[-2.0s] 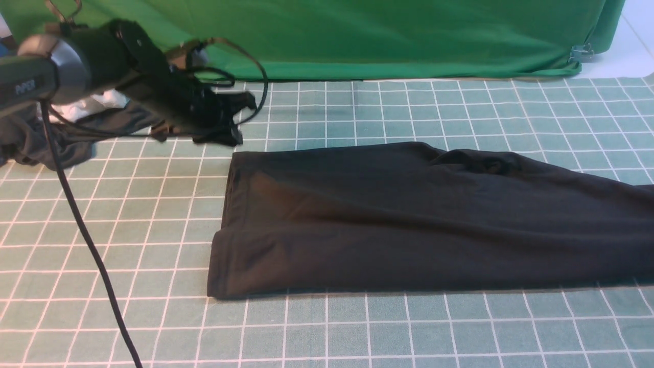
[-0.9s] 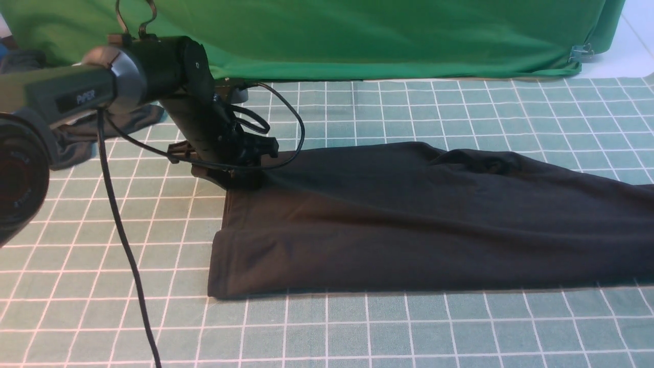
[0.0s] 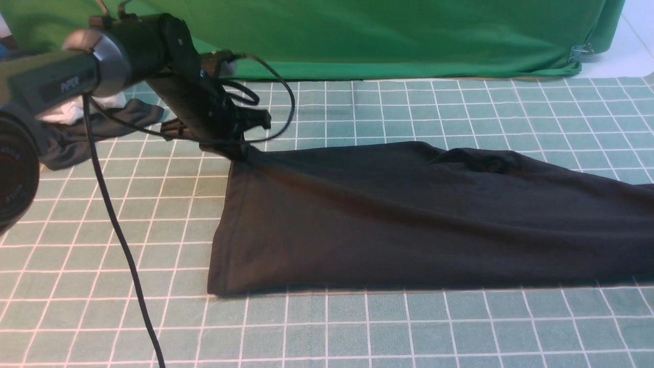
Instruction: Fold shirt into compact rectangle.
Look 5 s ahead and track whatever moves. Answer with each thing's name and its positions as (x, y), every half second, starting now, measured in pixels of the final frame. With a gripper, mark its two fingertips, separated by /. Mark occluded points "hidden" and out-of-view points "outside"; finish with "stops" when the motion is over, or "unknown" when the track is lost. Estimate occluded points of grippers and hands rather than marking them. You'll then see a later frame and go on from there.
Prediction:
dark gray shirt: (429, 219) (429, 219) (403, 219) (376, 219) (349, 219) stops
robot's left gripper: (240, 157)/(241, 157) (235, 140)/(236, 140) (219, 94)/(219, 93) (197, 40)/(198, 39) (188, 60)/(189, 60) stops
robot's right gripper: outside outside outside (501, 98)/(504, 99) (267, 172)/(274, 172) (284, 165)/(316, 158) (651, 33)/outside outside outside outside outside

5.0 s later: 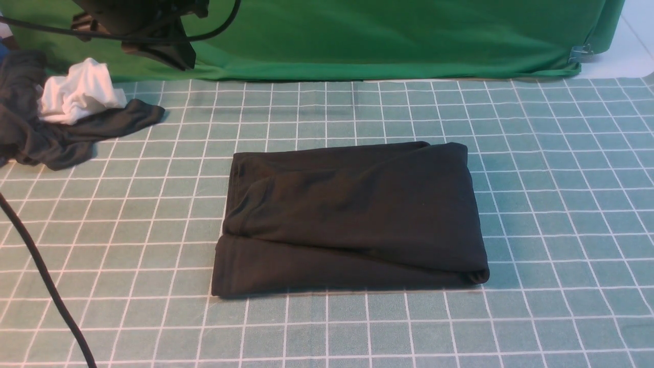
robot's left gripper: (188, 60)/(189, 60) (192, 54)/(193, 54) (116, 82)/(117, 81) (71, 273)/(73, 273) (31, 190)/(32, 190) (0, 178)/(2, 179) (14, 254)/(16, 254) (25, 306)/(26, 306) stops

